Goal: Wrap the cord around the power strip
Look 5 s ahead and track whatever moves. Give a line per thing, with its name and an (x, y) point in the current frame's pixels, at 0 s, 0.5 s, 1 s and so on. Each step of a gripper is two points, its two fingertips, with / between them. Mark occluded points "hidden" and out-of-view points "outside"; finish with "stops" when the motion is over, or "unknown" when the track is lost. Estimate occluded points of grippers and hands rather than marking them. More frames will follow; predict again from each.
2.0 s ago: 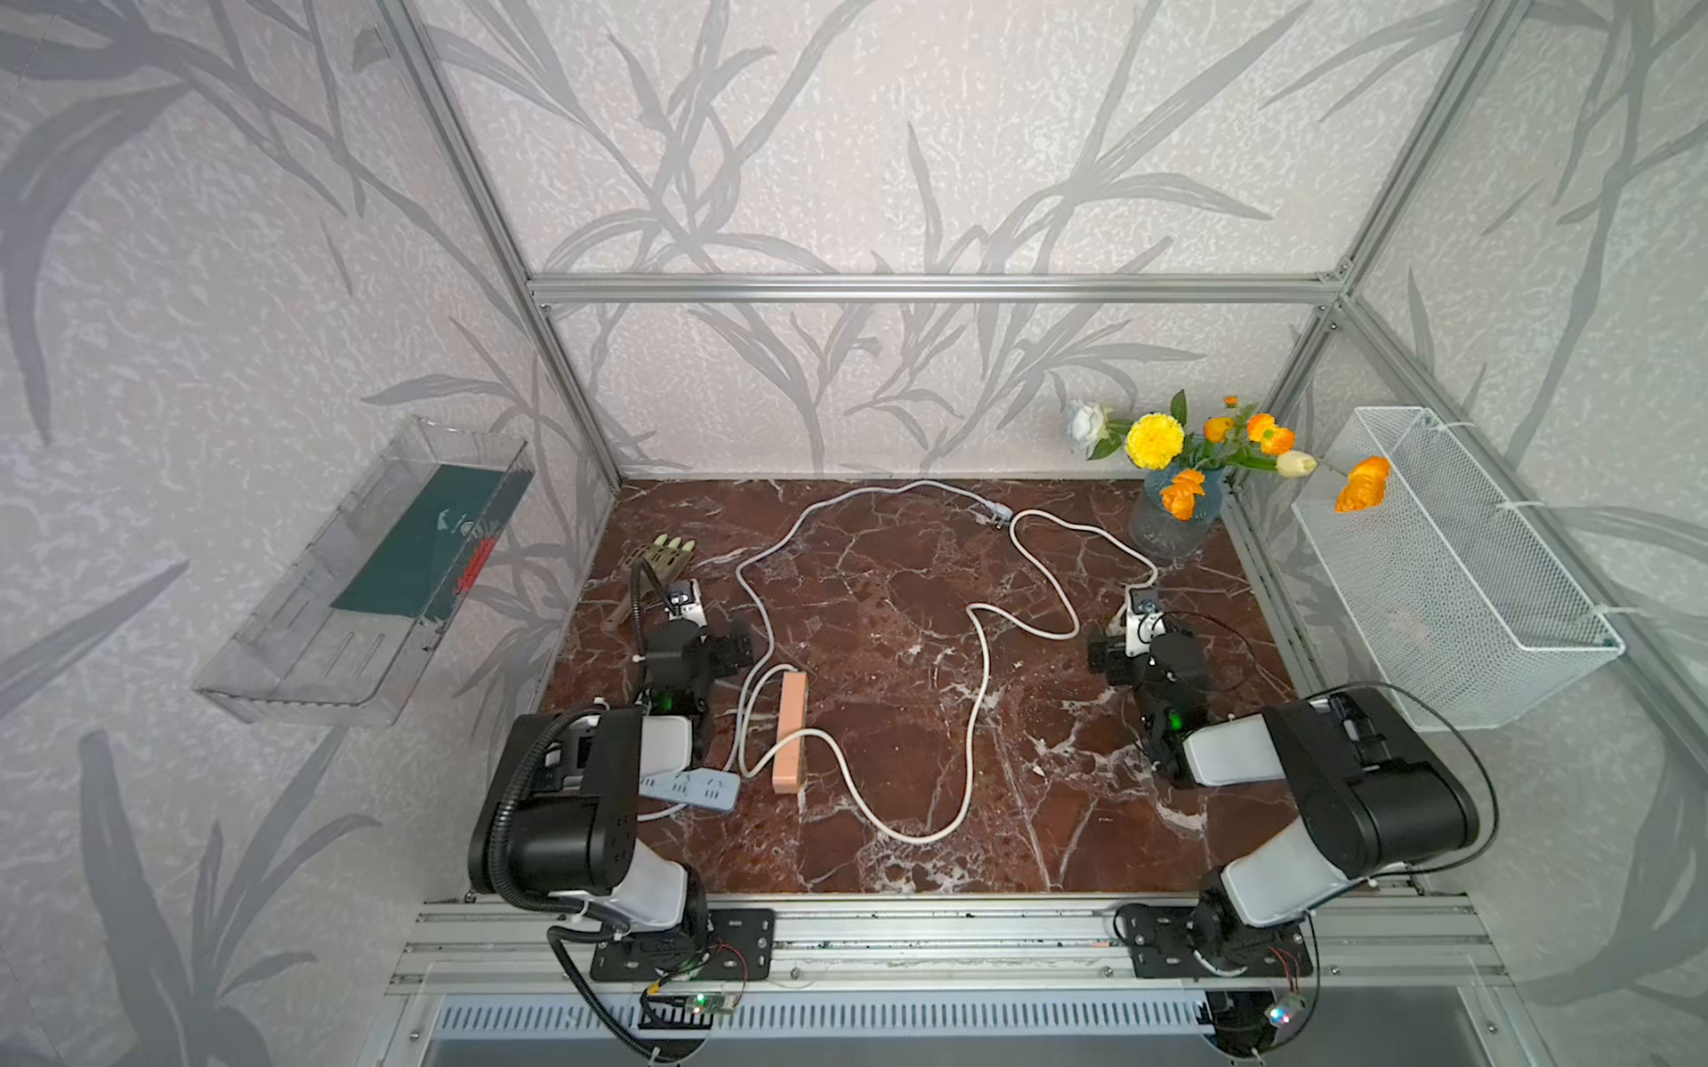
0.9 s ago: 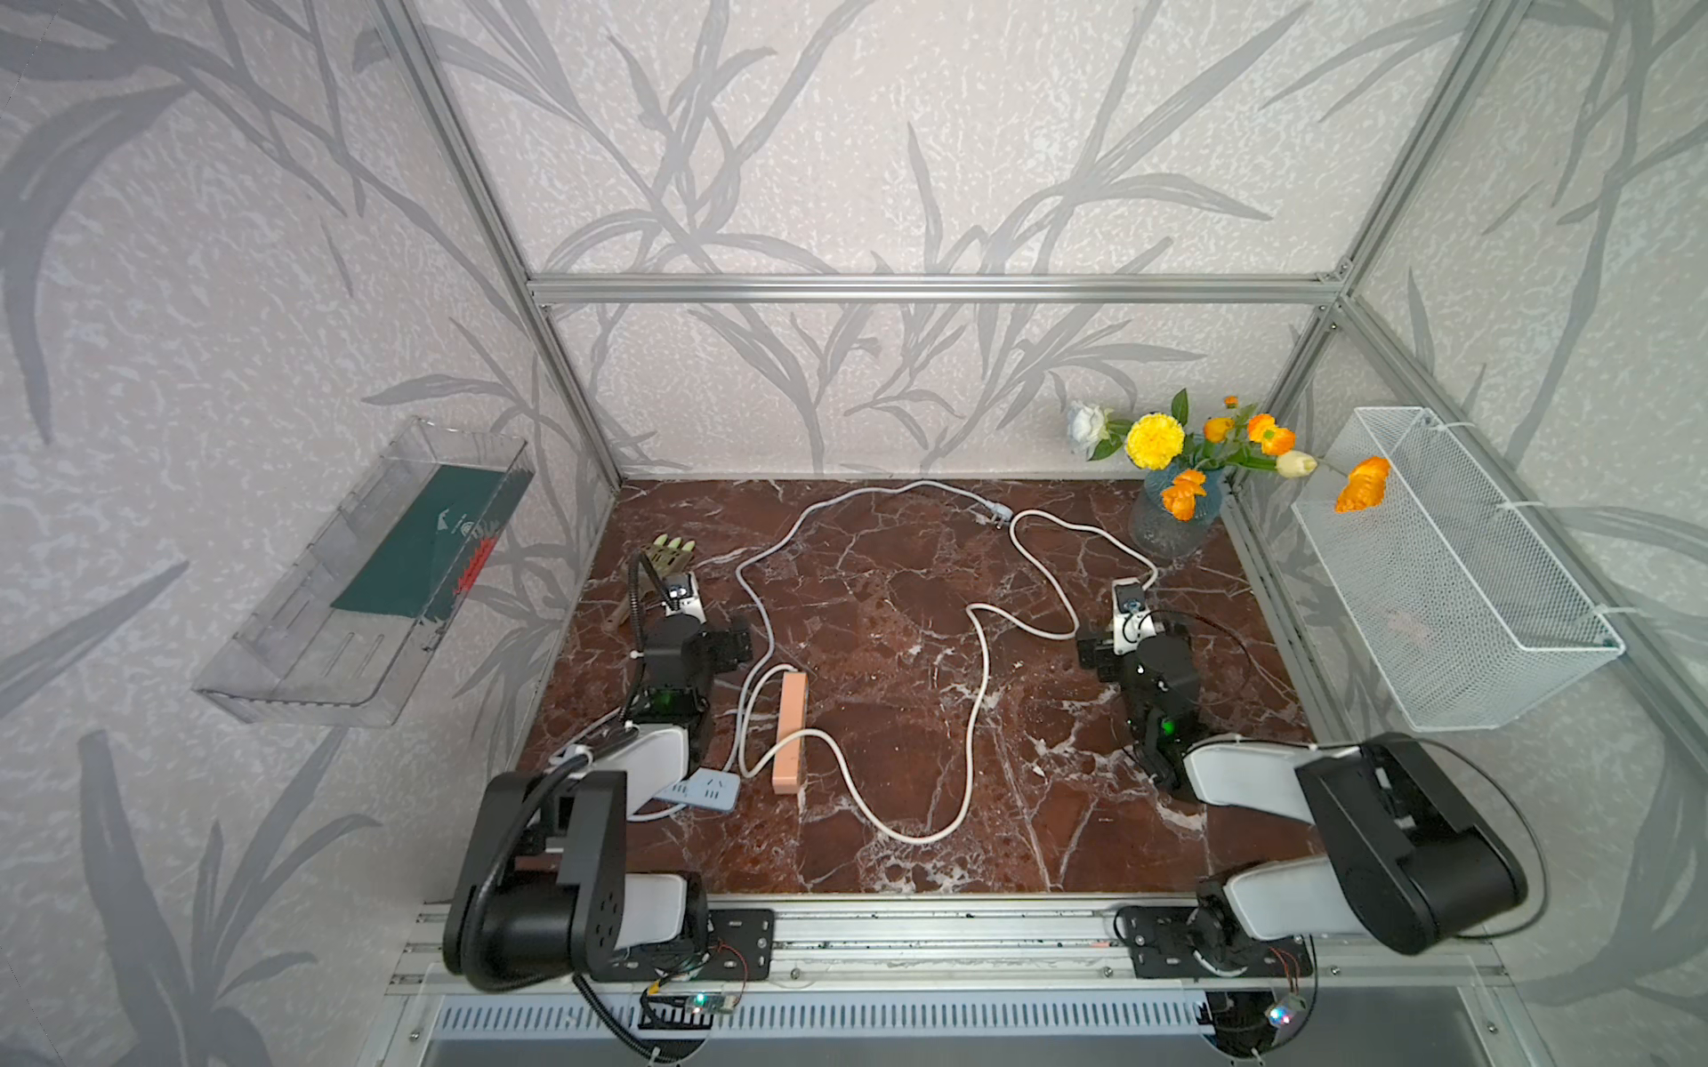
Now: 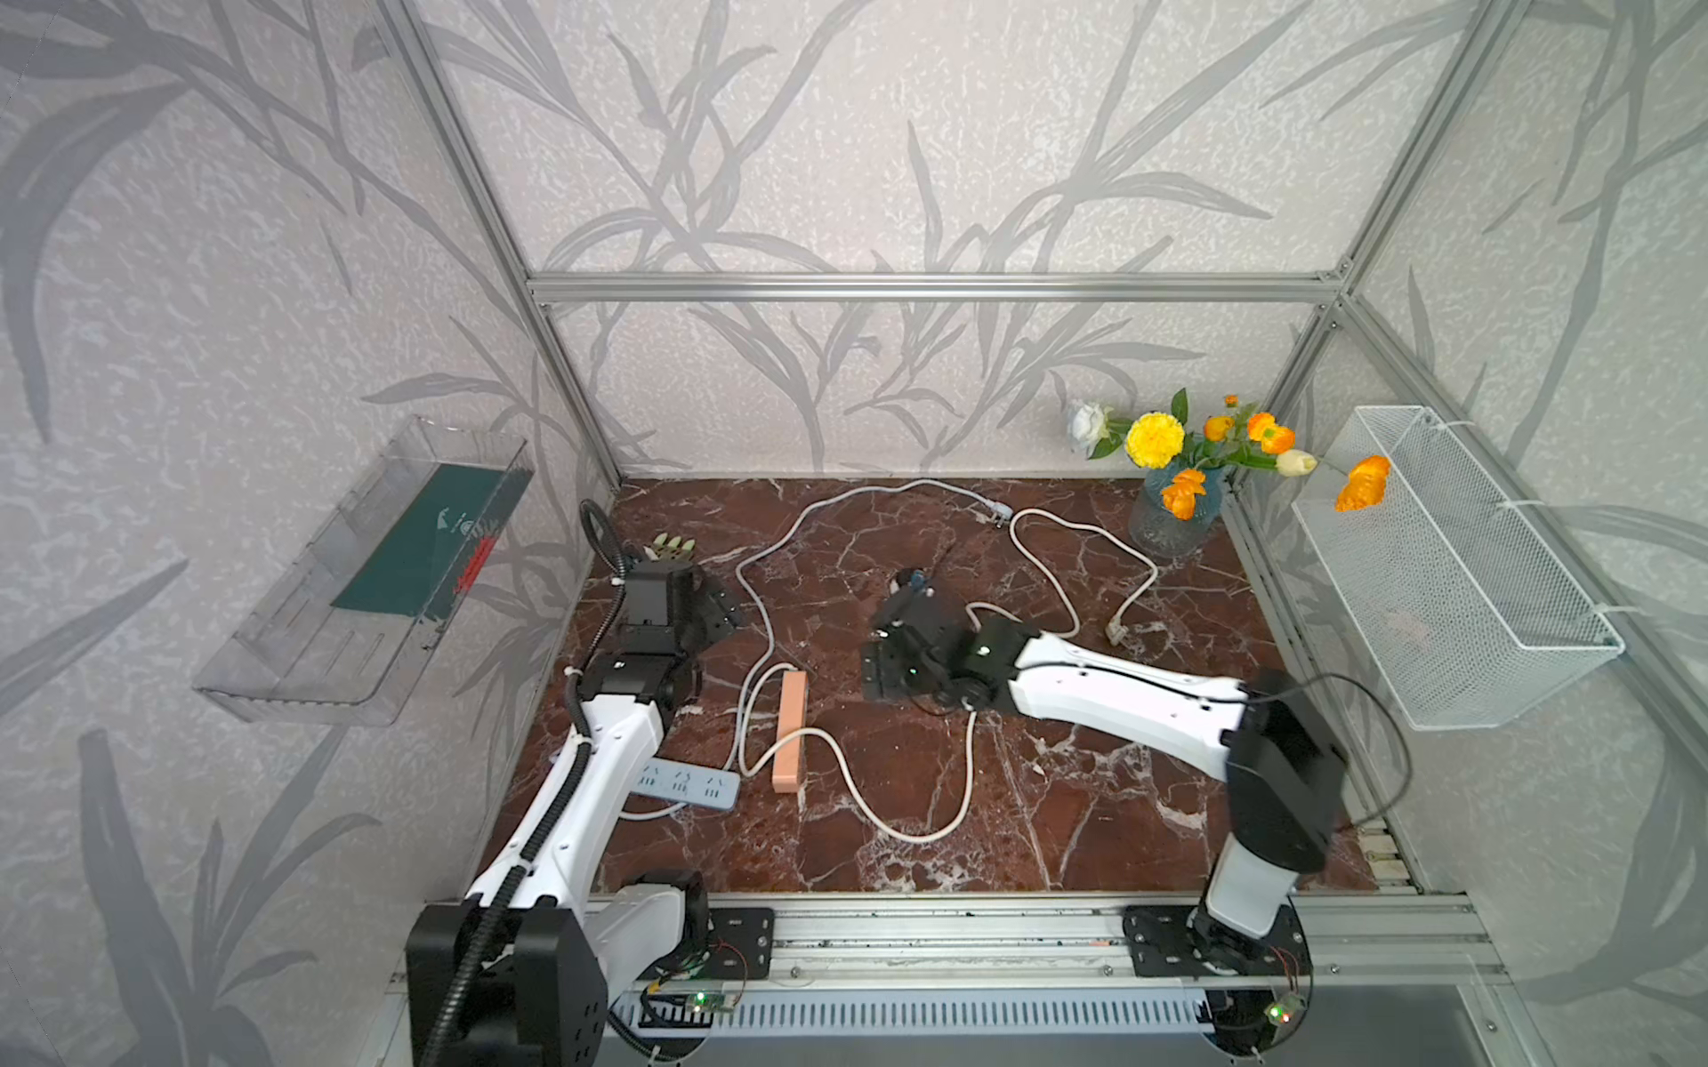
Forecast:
orange power strip: (790, 731) (790, 731) (812, 722) (871, 671) (939, 609) (973, 592) (974, 594) (965, 592) (950, 591) (910, 582) (915, 603)
white cord with plug: (977, 672) (977, 672) (977, 672) (975, 655) (972, 633) (971, 624) (971, 624) (971, 624) (971, 625) stops
robot's left gripper: (668, 627)/(719, 592) (630, 581)/(701, 552) (643, 577)/(705, 554) (759, 534)/(814, 524) (903, 614)/(951, 631) (826, 582)/(893, 611) (939, 629)/(988, 668) (930, 624)/(949, 641) (917, 615)/(937, 629) (888, 602)/(907, 603) (898, 616)/(912, 612)
robot's right gripper: (864, 667)/(926, 659) (777, 714)/(835, 709) (796, 693)/(821, 692) (886, 531)/(910, 531) (962, 510)/(986, 515) (988, 542)/(1011, 550) (969, 550)/(990, 560) (955, 560)/(974, 572) (937, 551)/(992, 587) (955, 546)/(999, 588) (925, 540)/(963, 578)

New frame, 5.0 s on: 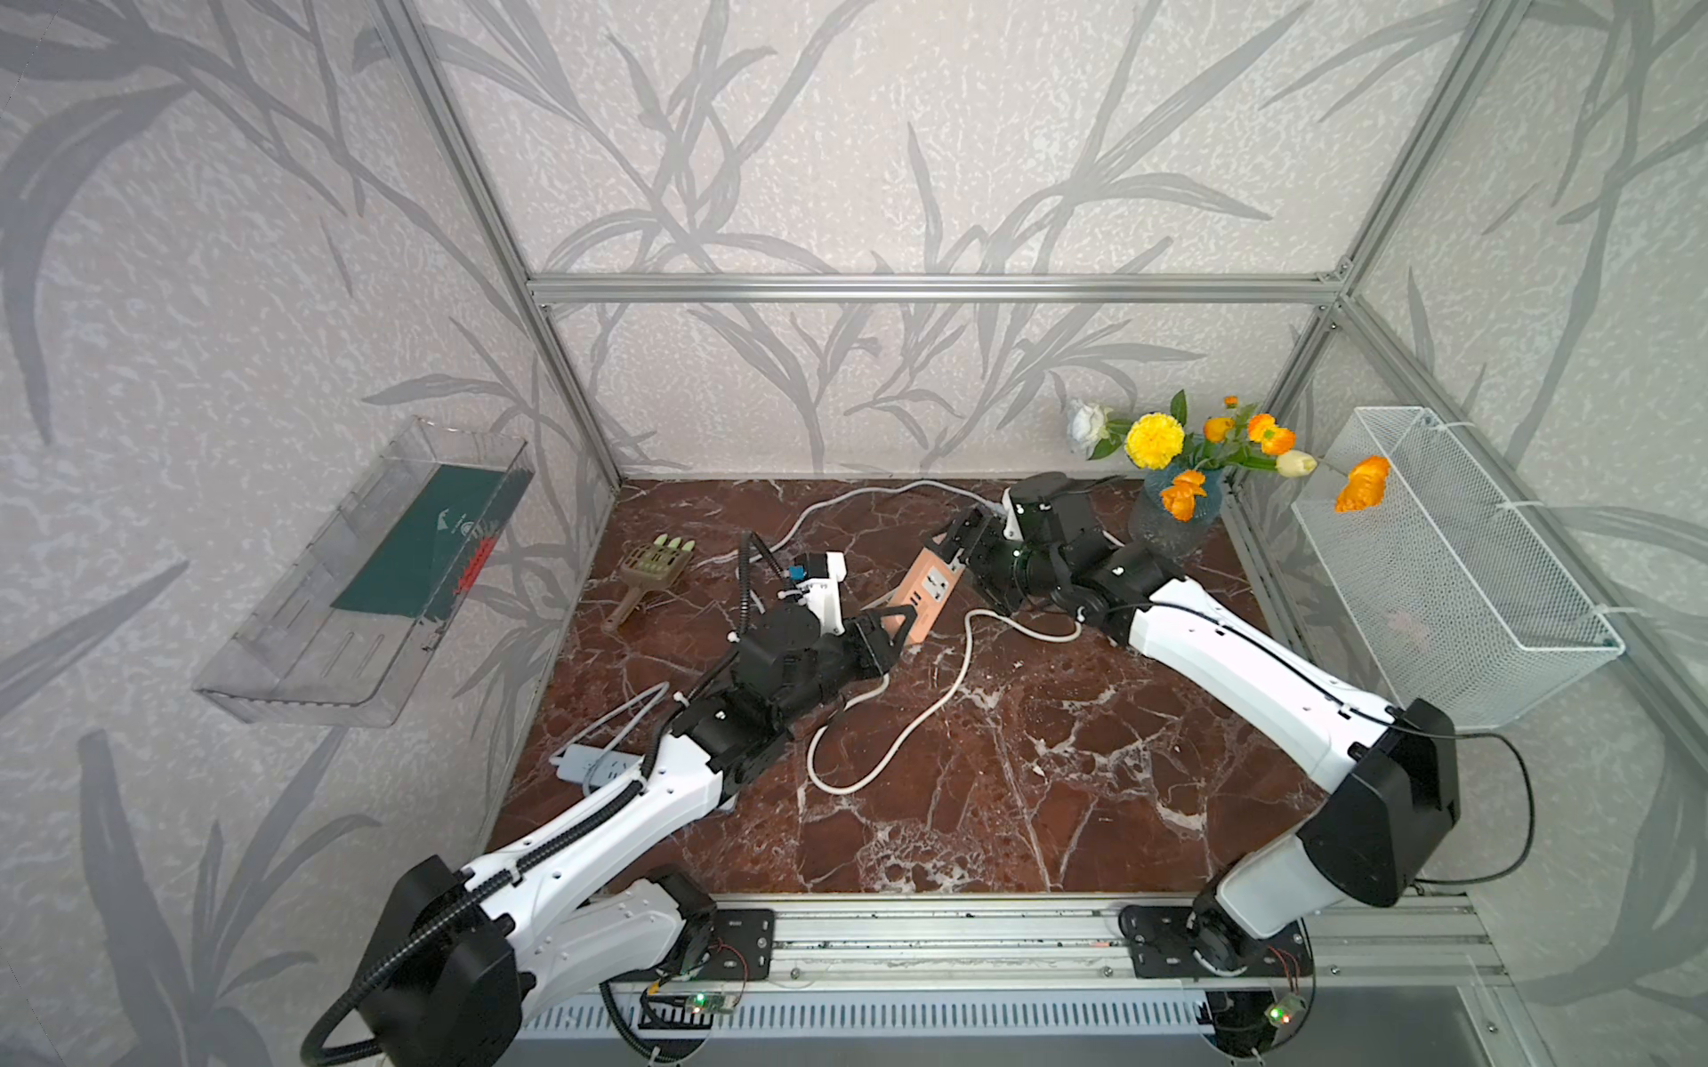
orange power strip: (915, 603) (931, 616) (937, 622) (926, 604) (897, 517) (915, 443) (923, 424) stops
white cord with plug: (966, 638) (966, 638) (966, 638) (967, 636) (971, 630) (966, 603) (971, 598) stops
robot's left gripper: (898, 616)/(912, 612) (916, 626)/(930, 623) (925, 626)/(947, 622) (930, 630)/(944, 628) (899, 548)/(915, 546) (919, 474)/(933, 471) (928, 458)/(941, 453) (931, 453)/(942, 447) (929, 458)/(941, 452) (924, 448)/(936, 443) (930, 463)/(941, 458)
robot's right gripper: (925, 540)/(963, 578) (933, 561)/(955, 583) (924, 574)/(952, 593) (916, 572)/(945, 590) (955, 542)/(1003, 550) (846, 662)/(895, 627) (786, 607)/(839, 594) (815, 542)/(857, 556) (835, 508)/(878, 526) (854, 568)/(910, 559) (854, 532)/(915, 512)

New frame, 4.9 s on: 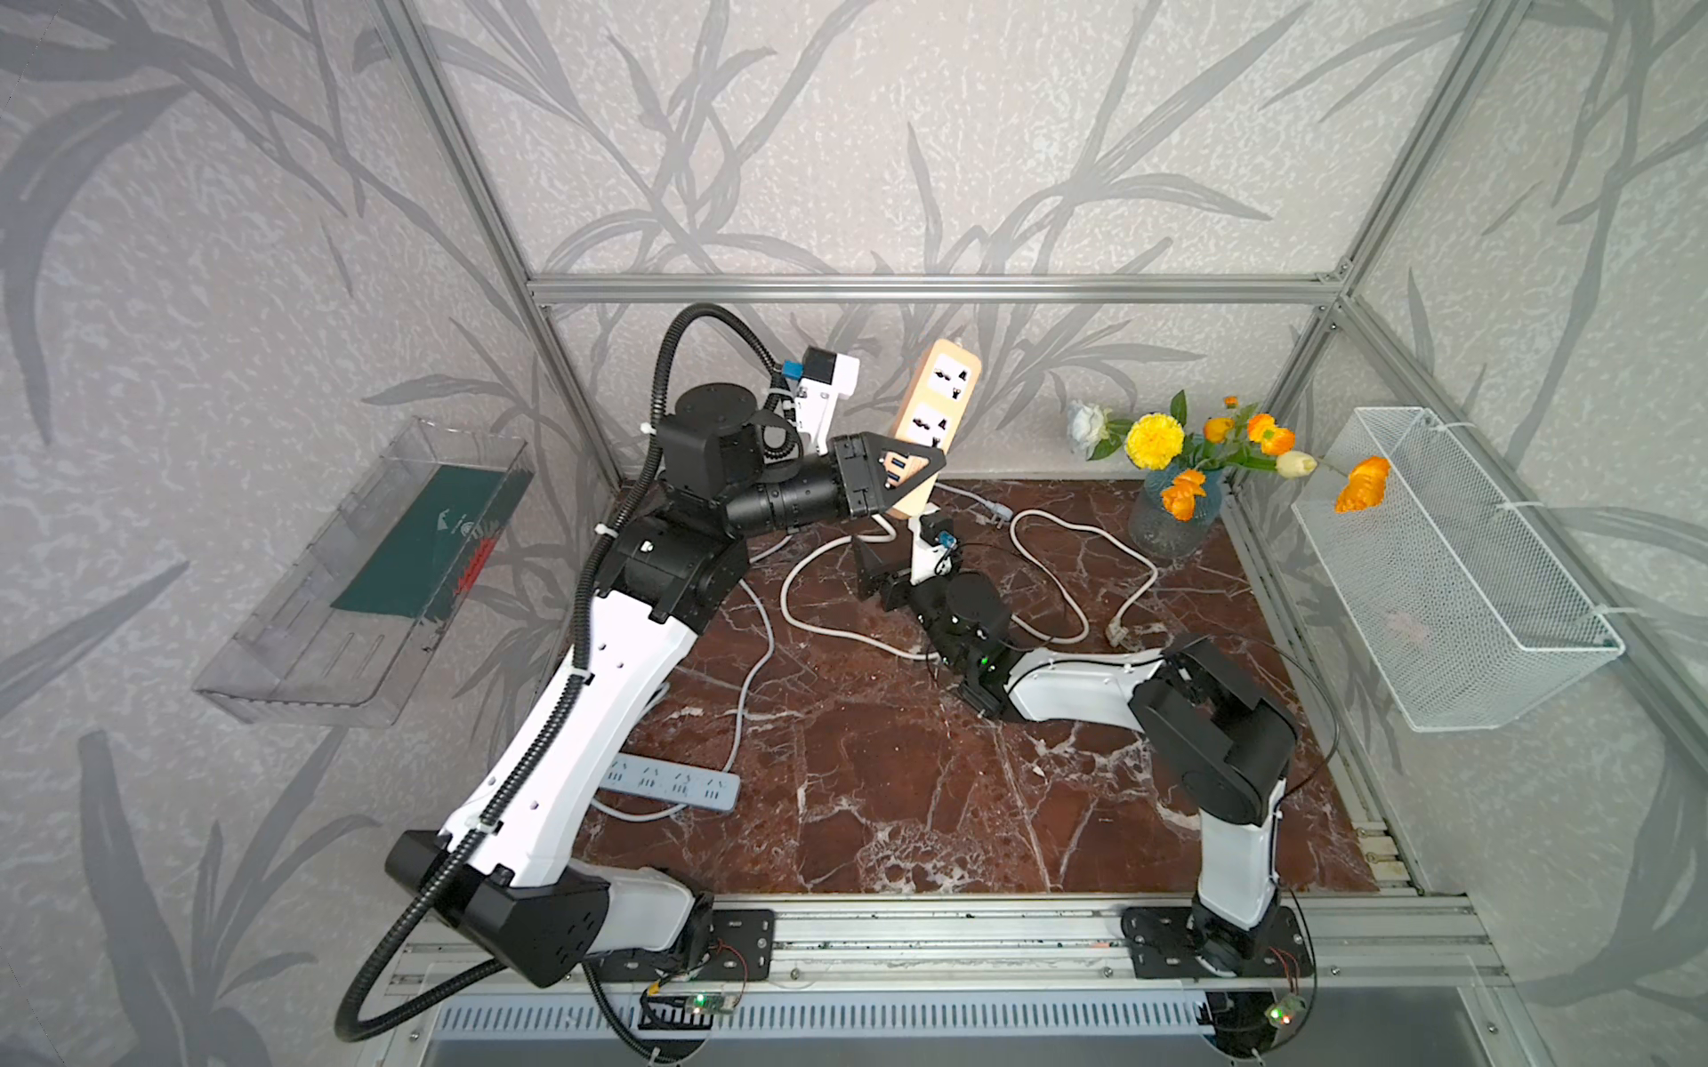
orange power strip: (931, 427) (931, 433) (912, 444) (863, 459) (814, 475) (872, 577) (917, 628) (935, 580) (939, 533) (935, 508) (848, 465)
white cord with plug: (982, 598) (982, 598) (986, 601) (995, 610) (1003, 619) (1010, 642) (1027, 633) (1035, 635) (1022, 636) (1028, 617) (1028, 614)
robot's left gripper: (930, 462)/(941, 457) (930, 467)/(941, 463) (934, 474)/(944, 468) (922, 483)/(933, 478) (803, 510)/(825, 512) (855, 608)/(870, 619) (898, 662)/(905, 682) (921, 597)/(929, 619) (926, 554)/(936, 574) (921, 535)/(933, 554) (836, 489)/(856, 498)
robot's right gripper: (853, 538)/(914, 519) (860, 536)/(919, 518) (878, 483)/(918, 489) (905, 508)/(910, 508) (933, 586)/(937, 583) (937, 537)/(940, 531) (958, 518)/(960, 512) (941, 546)/(949, 534) (937, 541)/(956, 524) (894, 567)/(924, 556) (932, 618)/(936, 617)

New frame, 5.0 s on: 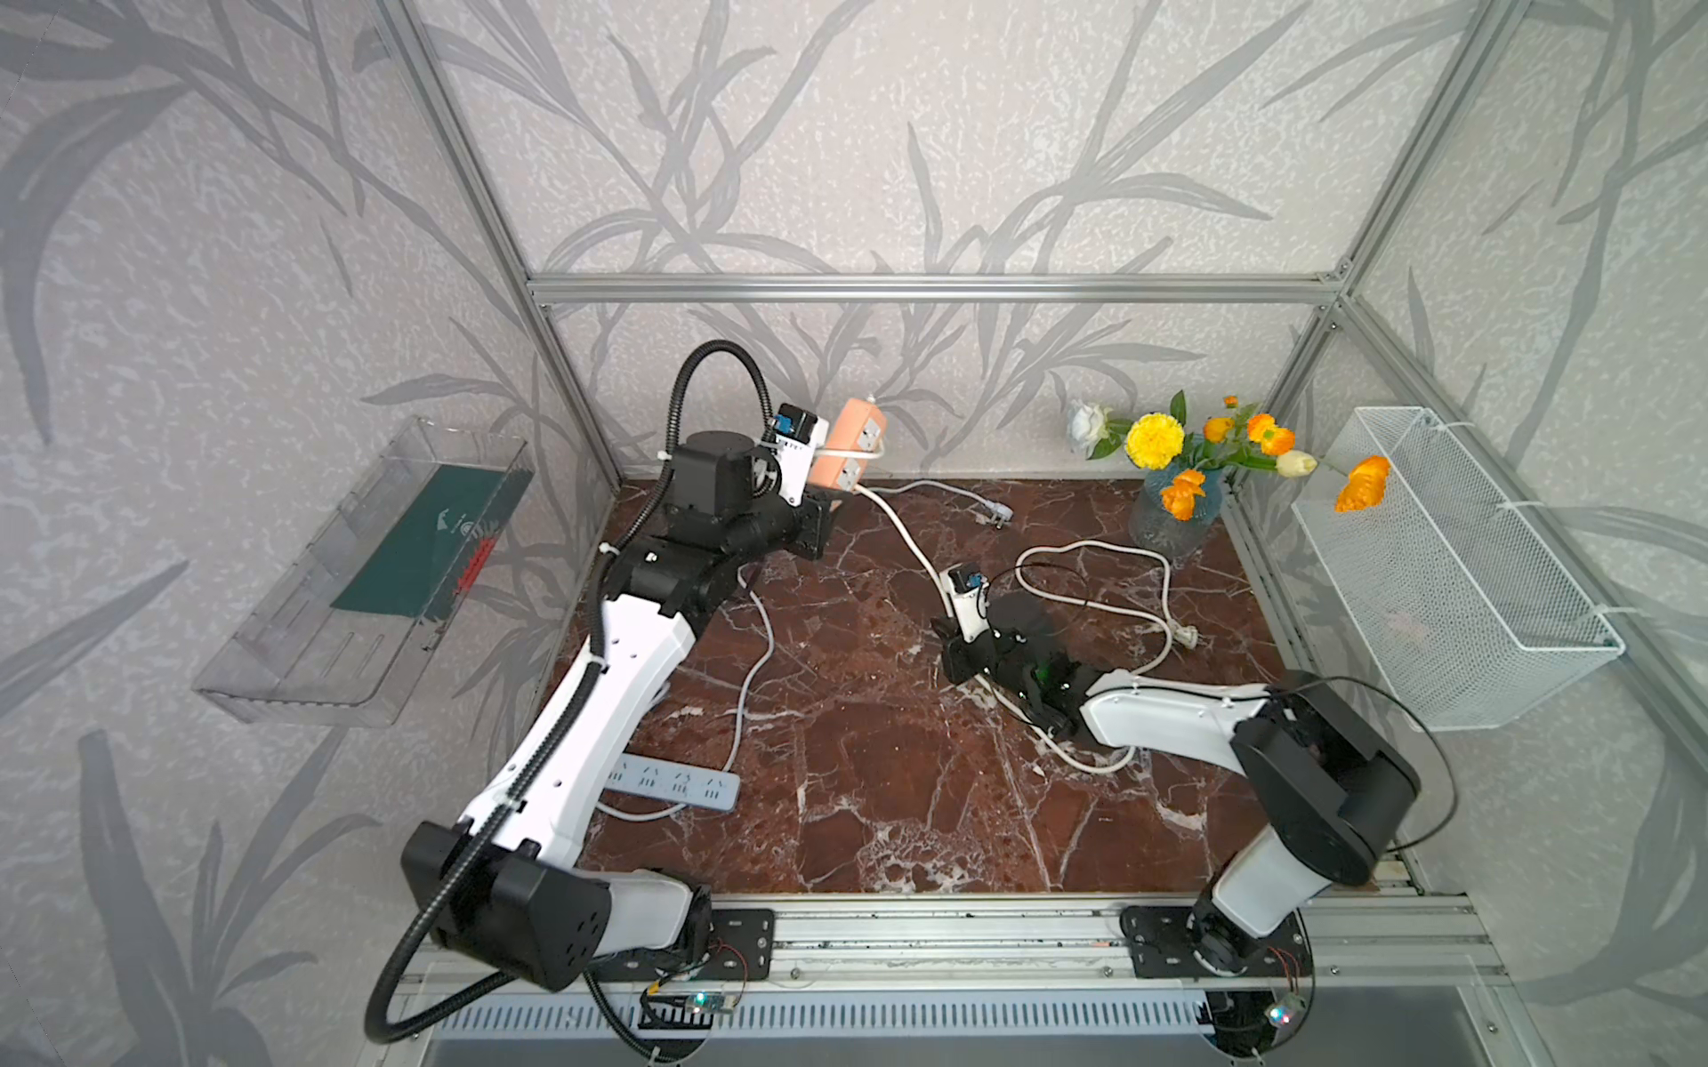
orange power strip: (841, 461) (865, 533) (935, 609) (952, 587) (937, 540) (814, 487) (876, 557) (930, 613) (942, 591) (921, 575) (898, 565)
white cord with plug: (1028, 614) (1035, 603) (1035, 598) (1031, 588) (1028, 571) (988, 589) (993, 590) (998, 593) (1003, 588) (995, 593) (986, 601)
robot's left gripper: (829, 489)/(849, 497) (846, 563)/(863, 572) (921, 639)/(931, 656) (936, 609)/(944, 628) (922, 565)/(934, 584) (785, 504)/(807, 509) (851, 585)/(868, 595) (908, 645)/(917, 663) (932, 613)/(936, 633) (918, 569)/(926, 589) (820, 519)/(840, 529)
robot's right gripper: (935, 621)/(938, 619) (951, 551)/(954, 547) (959, 481)/(962, 477) (944, 532)/(960, 519) (950, 563)/(975, 550) (918, 639)/(920, 635) (903, 591)/(904, 586) (941, 489)/(944, 485) (914, 525)/(921, 512) (921, 590)/(940, 575) (926, 655)/(929, 652)

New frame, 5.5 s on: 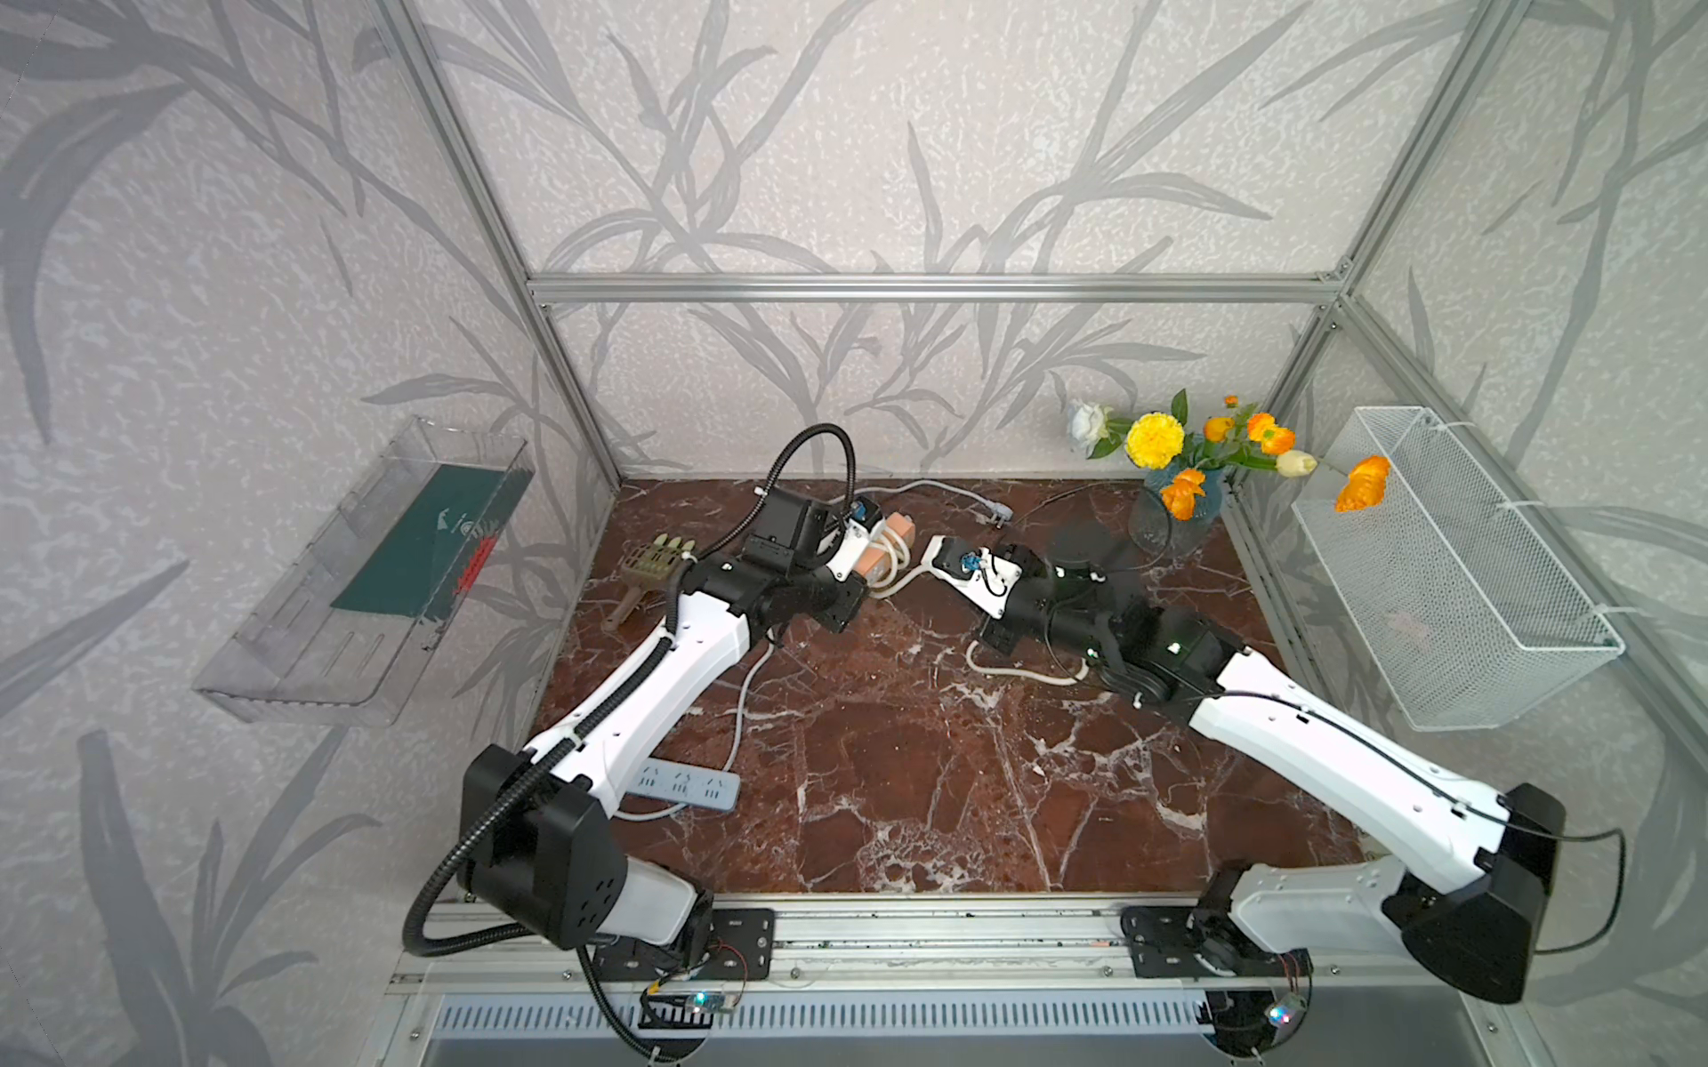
orange power strip: (875, 555) (921, 598) (928, 569) (897, 516) (841, 508) (878, 562) (904, 570) (900, 546) (865, 523) (785, 504) (861, 564)
white cord with plug: (977, 608) (996, 590) (988, 582) (956, 577) (914, 598) (940, 606) (959, 598) (957, 588) (936, 591) (889, 614) (934, 607)
robot's left gripper: (845, 580)/(862, 592) (909, 632)/(918, 651) (916, 592)/(925, 611) (895, 557)/(907, 576) (793, 514)/(813, 520) (851, 580)/(867, 592) (897, 621)/(908, 637) (898, 582)/(906, 598) (852, 541)/(865, 553) (770, 538)/(790, 543) (825, 575)/(842, 586)
robot's right gripper: (938, 579)/(940, 574) (940, 493)/(942, 489) (920, 521)/(935, 504) (938, 594)/(960, 583) (896, 688)/(910, 655) (892, 583)/(905, 542) (938, 506)/(954, 469) (989, 539)/(1011, 518) (978, 608)/(999, 593) (930, 690)/(942, 660) (906, 586)/(918, 545)

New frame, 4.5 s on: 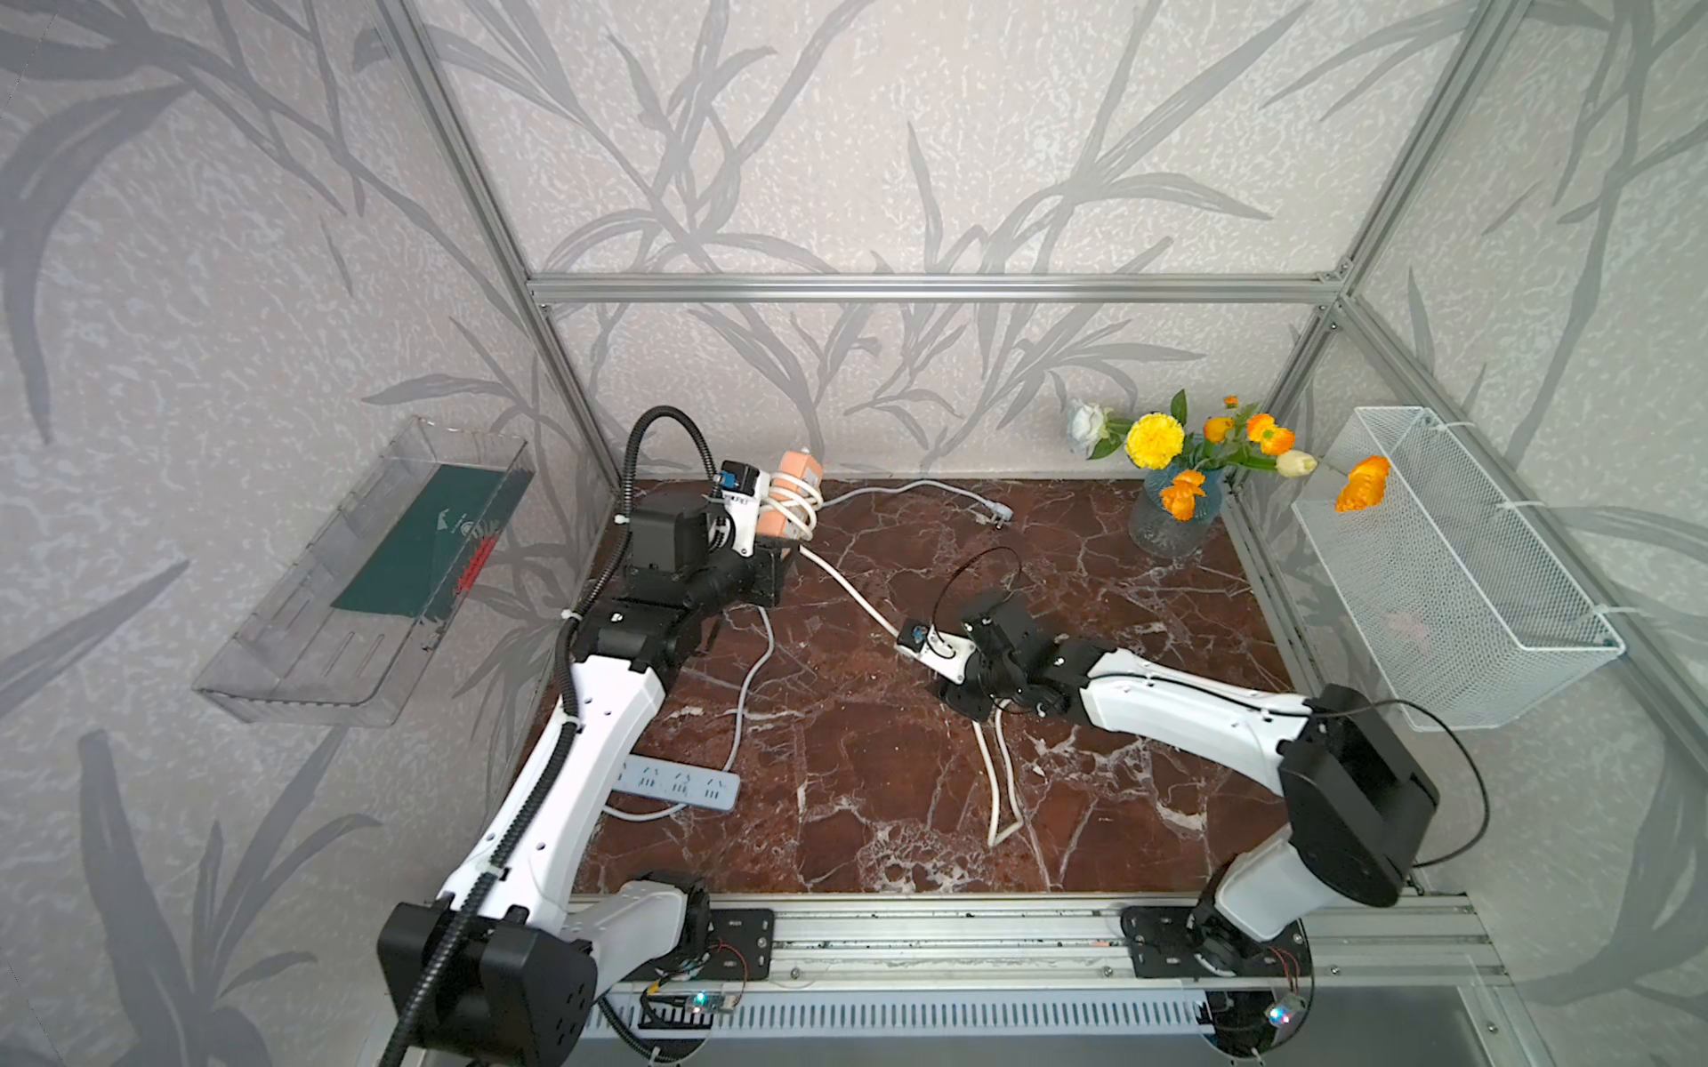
orange power strip: (785, 504) (861, 564) (922, 607) (913, 563) (905, 547) (899, 528) (892, 507) (875, 506) (865, 492) (828, 495) (790, 499)
white cord with plug: (889, 614) (934, 607) (964, 603) (953, 590) (947, 584) (942, 568) (938, 547) (941, 535) (931, 533) (905, 547) (878, 560)
robot's left gripper: (770, 538)/(790, 543) (825, 575)/(842, 586) (917, 646)/(924, 664) (897, 589)/(906, 602) (889, 566)/(900, 577) (886, 547)/(897, 558) (878, 527)/(889, 539) (864, 532)/(874, 543) (860, 514)/(871, 525) (823, 472)/(838, 477) (770, 524)/(789, 527)
robot's right gripper: (930, 690)/(942, 660) (906, 587)/(918, 546) (934, 478)/(948, 443) (911, 485)/(924, 464) (918, 497)/(932, 483) (926, 495)/(946, 487) (927, 464)/(942, 471) (941, 445)/(954, 460) (954, 526)/(969, 534) (914, 592)/(917, 590) (951, 625)/(954, 620)

